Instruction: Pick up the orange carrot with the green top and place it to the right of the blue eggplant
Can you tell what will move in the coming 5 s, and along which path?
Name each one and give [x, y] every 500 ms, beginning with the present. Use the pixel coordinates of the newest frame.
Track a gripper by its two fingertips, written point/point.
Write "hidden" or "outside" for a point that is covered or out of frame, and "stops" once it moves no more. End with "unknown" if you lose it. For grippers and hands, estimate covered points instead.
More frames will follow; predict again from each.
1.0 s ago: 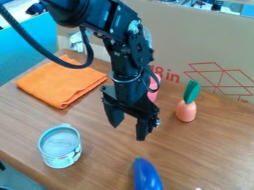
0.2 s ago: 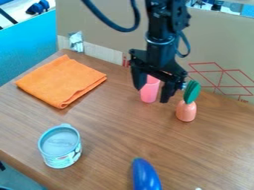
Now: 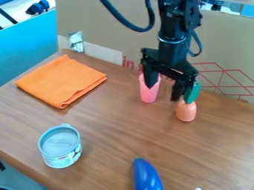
orange toy carrot with green top: [188, 102] [188, 102] [188, 102] [189, 102] [191, 102] [185, 106] [200, 128] [214, 150] [217, 155] stops
black robot gripper: [150, 88]/[174, 100] [162, 93]/[186, 105] [172, 97]/[191, 107] [182, 103]/[192, 107] [183, 102]/[190, 105] [176, 107]/[184, 111] [192, 130]/[199, 135] [207, 153]/[214, 160] [200, 141]/[217, 160] [180, 119]/[207, 146] [134, 87]/[160, 101]

